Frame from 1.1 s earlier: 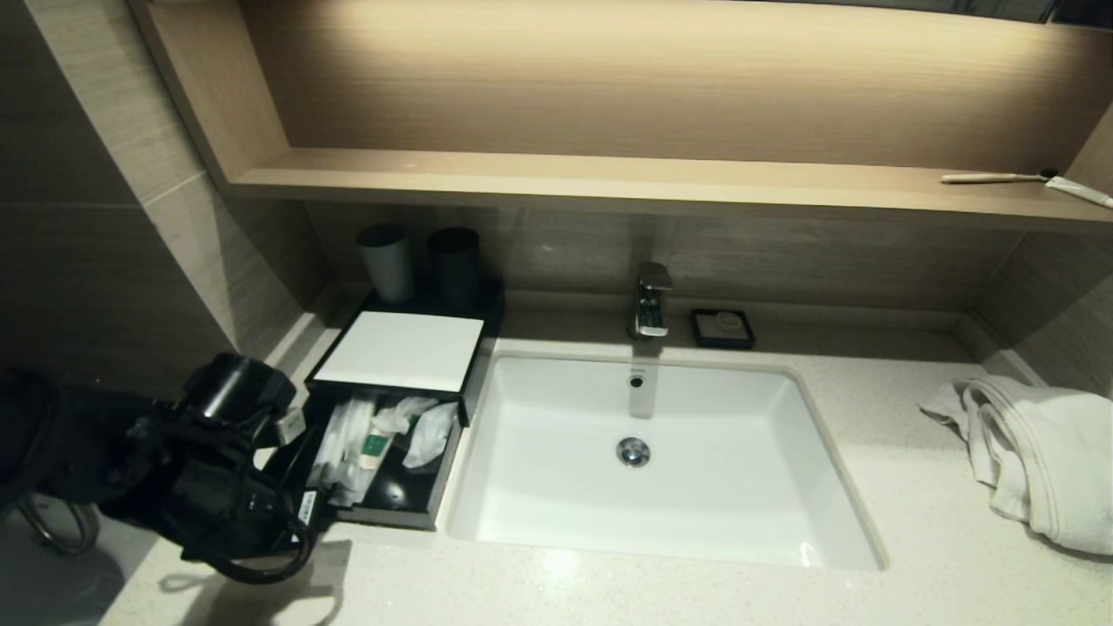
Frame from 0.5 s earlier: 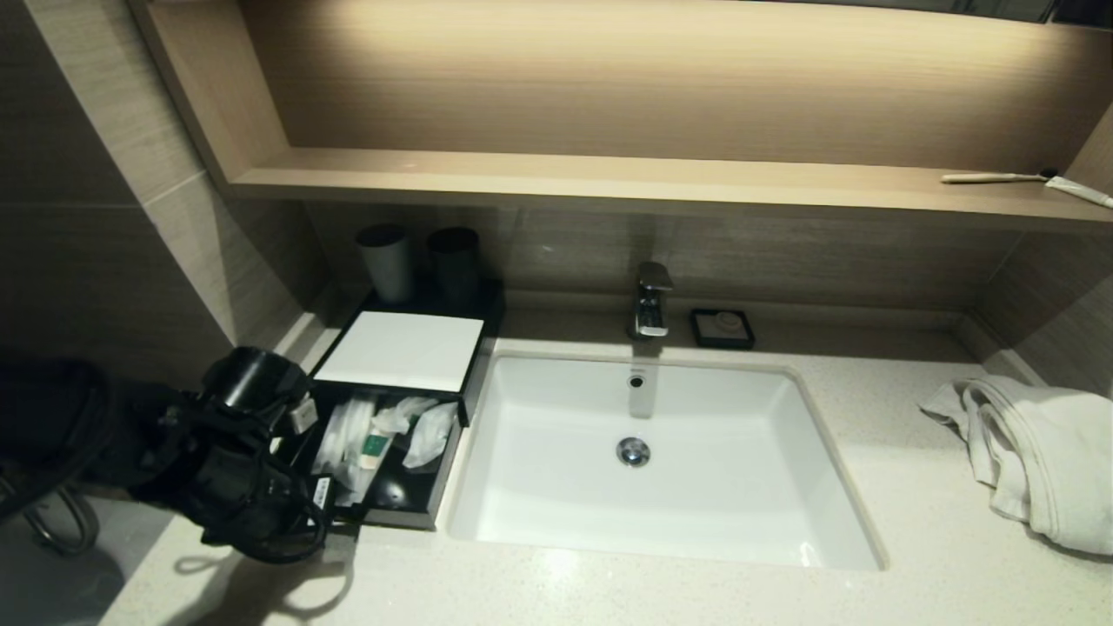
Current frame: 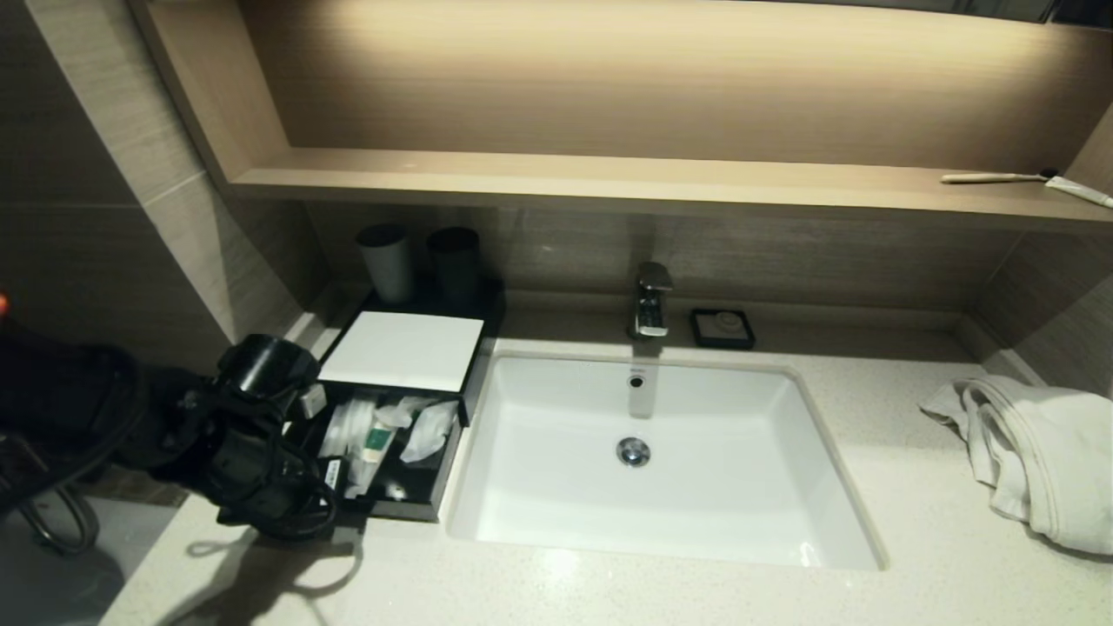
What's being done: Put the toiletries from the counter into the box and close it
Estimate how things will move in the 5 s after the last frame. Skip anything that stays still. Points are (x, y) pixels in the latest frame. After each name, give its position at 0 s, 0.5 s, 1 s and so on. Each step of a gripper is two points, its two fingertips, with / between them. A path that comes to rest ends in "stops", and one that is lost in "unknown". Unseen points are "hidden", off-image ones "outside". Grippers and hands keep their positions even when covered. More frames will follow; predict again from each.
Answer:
black box drawer with toiletries: (377, 452) (384, 433) (389, 416) (392, 403) (396, 393) (398, 385) (399, 379) (401, 375) stops
robot's left gripper: (322, 513)/(325, 513) (335, 488)/(337, 488) (345, 470)/(347, 470) (353, 450)/(355, 450) (358, 438)/(360, 438) (361, 430)/(363, 430) (363, 425)/(365, 424) (363, 419)/(365, 418) (362, 408)/(364, 408) (360, 407)/(362, 407) (334, 435)/(336, 435)

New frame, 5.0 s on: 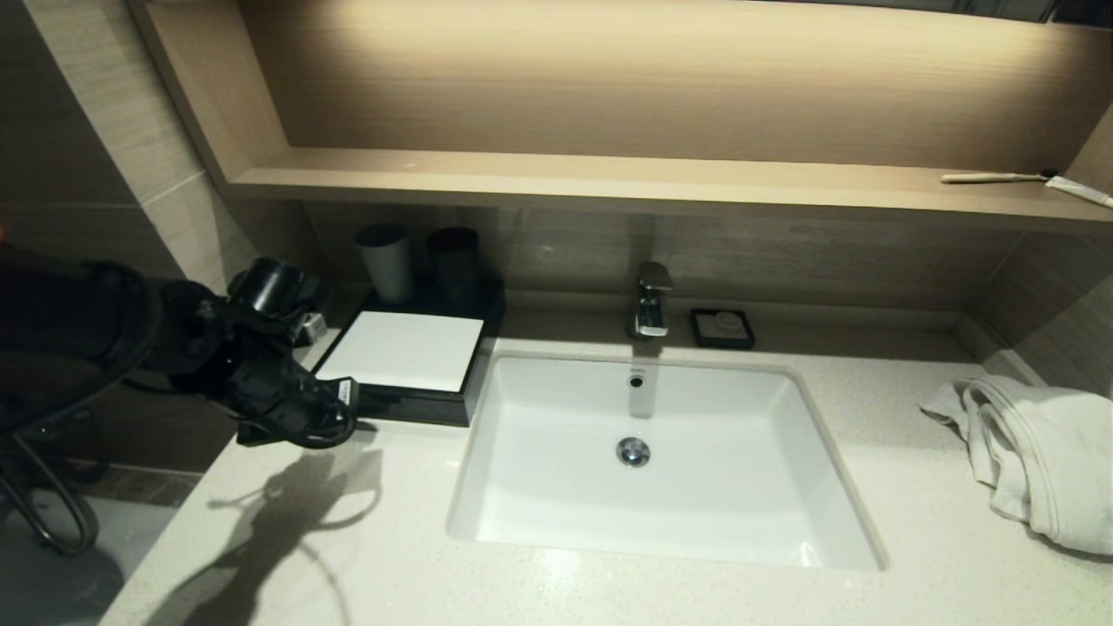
robot's left gripper: (334, 435)/(336, 435) (289, 431)/(291, 431) (210, 409)/(213, 409) (160, 431)/(163, 431) (91, 448)/(94, 447) (37, 526)/(41, 526) outside outside outside stops

